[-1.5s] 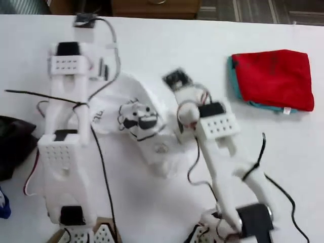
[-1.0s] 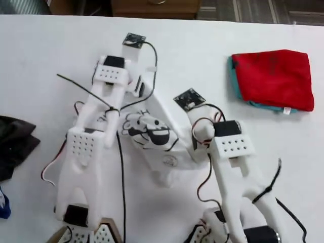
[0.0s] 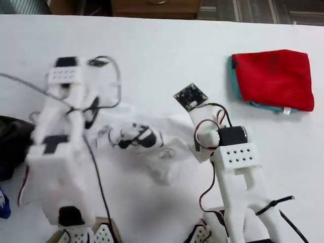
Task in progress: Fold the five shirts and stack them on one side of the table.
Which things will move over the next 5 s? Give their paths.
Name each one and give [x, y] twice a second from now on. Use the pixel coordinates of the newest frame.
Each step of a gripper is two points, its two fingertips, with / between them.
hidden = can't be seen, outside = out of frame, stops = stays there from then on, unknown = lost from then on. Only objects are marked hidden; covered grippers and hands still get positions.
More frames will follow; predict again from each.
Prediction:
white printed T-shirt: [134, 139] [129, 140] [125, 142] [124, 142] [124, 143] [122, 145] stops
left gripper: [91, 127]/[79, 116] [84, 124]/[72, 115] [77, 121]/[65, 114] [82, 122]/[71, 116] [81, 141]/[71, 134] [65, 133]/[54, 128] [66, 133]/[55, 127] [71, 144]/[60, 139] [69, 138]/[56, 134] [75, 139]/[64, 135] [81, 141]/[75, 137]

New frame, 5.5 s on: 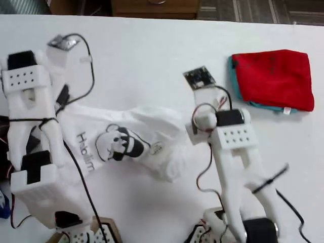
white printed T-shirt: [111, 141] [106, 148] [106, 151] [106, 142] [104, 120] [100, 120] [103, 127] [103, 130] [112, 134] [119, 147] [121, 153]
left gripper: [60, 109]/[55, 107] [43, 135]/[38, 132] [49, 147]/[44, 144] [46, 130]/[42, 128] [42, 81]/[37, 80] [34, 81]/[29, 80] [50, 154]/[45, 151] [49, 161]/[44, 158] [48, 154]/[43, 151] [55, 160]/[50, 157] [59, 163]/[54, 160]
right gripper: [194, 127]/[208, 123] [164, 108]/[179, 101] [137, 127]/[150, 118] [154, 102]/[159, 100] [184, 57]/[190, 55] [172, 59]/[184, 56] [128, 90]/[140, 83] [130, 107]/[137, 102] [146, 106]/[150, 103] [164, 137]/[168, 135] [166, 131]/[178, 123]

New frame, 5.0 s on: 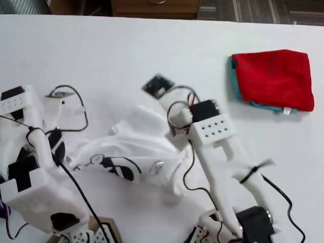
white printed T-shirt: [121, 153] [121, 153] [121, 153] [121, 153] [121, 153] [124, 145] [124, 140] [122, 143] [121, 144] [121, 143] [124, 140]
left gripper: [59, 163]/[54, 160] [59, 163]/[54, 160] [59, 163]/[54, 160] [59, 163]/[54, 160] [59, 163]/[54, 160] [52, 150]/[48, 147] [63, 136]/[59, 133] [52, 147]/[47, 144] [47, 151]/[43, 148] [49, 150]/[44, 148] [58, 147]/[54, 144]
right gripper: [166, 131]/[178, 123] [148, 108]/[162, 100] [128, 120]/[140, 111] [137, 109]/[150, 102] [131, 124]/[137, 120] [149, 95]/[153, 92] [150, 83]/[154, 80] [142, 87]/[146, 85] [134, 92]/[138, 90] [133, 93]/[137, 91] [144, 84]/[149, 82]

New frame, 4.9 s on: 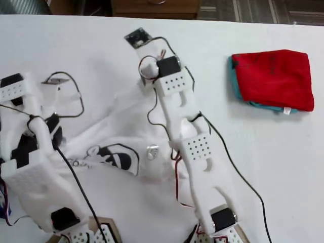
white printed T-shirt: [123, 141] [126, 137] [130, 146] [135, 152] [142, 154] [144, 151] [145, 146] [148, 141] [150, 139] [152, 139] [153, 138]
left gripper: [57, 147]/[52, 145] [64, 145]/[59, 142] [65, 151]/[61, 147] [72, 161]/[67, 156] [86, 174]/[82, 169] [91, 164]/[85, 154] [93, 153]/[86, 139] [97, 153]/[88, 137] [96, 150]/[88, 137] [94, 147]/[88, 138] [92, 144]/[88, 139]
right gripper: [142, 86]/[147, 84] [151, 76]/[156, 74] [187, 100]/[192, 98] [211, 113]/[216, 112] [216, 111]/[221, 110] [217, 112]/[222, 111] [213, 110]/[218, 109] [208, 105]/[212, 103] stops

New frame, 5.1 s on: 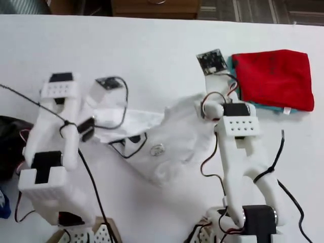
white printed T-shirt: [152, 135] [142, 115] [142, 103] [143, 101] [144, 99] [145, 93] [151, 92] [163, 91] [175, 97] [178, 131] [180, 151]
left gripper: [89, 138]/[86, 134] [62, 103]/[58, 100] [57, 97]/[52, 94] [52, 93]/[47, 90] [47, 89]/[42, 87] [44, 75]/[38, 72] [56, 57]/[50, 55] [57, 62]/[51, 60] [47, 69]/[40, 66] [32, 94]/[27, 83] [40, 129]/[35, 117]
right gripper: [207, 98]/[212, 96] [218, 58]/[223, 56] [232, 26]/[239, 25] [243, 24]/[250, 24] [254, 22]/[261, 22] [265, 10]/[273, 11] [266, 3]/[275, 5] [290, 11]/[299, 14] [319, 22]/[323, 27] [322, 57]/[323, 68] [322, 98]/[323, 105]

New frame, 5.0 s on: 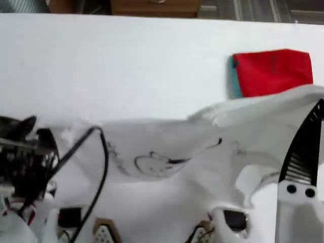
white printed T-shirt: [180, 151] [175, 162] [168, 144] [161, 126] [154, 107] [154, 117] [154, 120] [155, 124] [155, 130] [156, 135] [155, 136]
left gripper: [40, 129]/[35, 117] [40, 132]/[34, 119] [54, 107]/[49, 98] [69, 82]/[64, 77] [83, 57]/[79, 56] [95, 79]/[91, 77] [98, 89]/[94, 87] [92, 109]/[88, 107] [91, 130]/[86, 128] [96, 149]/[91, 147] [102, 157]/[98, 155]
right gripper: [322, 98]/[323, 105] [321, 118]/[323, 123] [288, 92]/[291, 95] [255, 66]/[259, 67] [223, 40]/[227, 39] [204, 59]/[208, 58] [204, 65]/[208, 64] [207, 79]/[212, 78] [209, 96]/[214, 95] [215, 120]/[220, 119] [218, 141]/[223, 140]

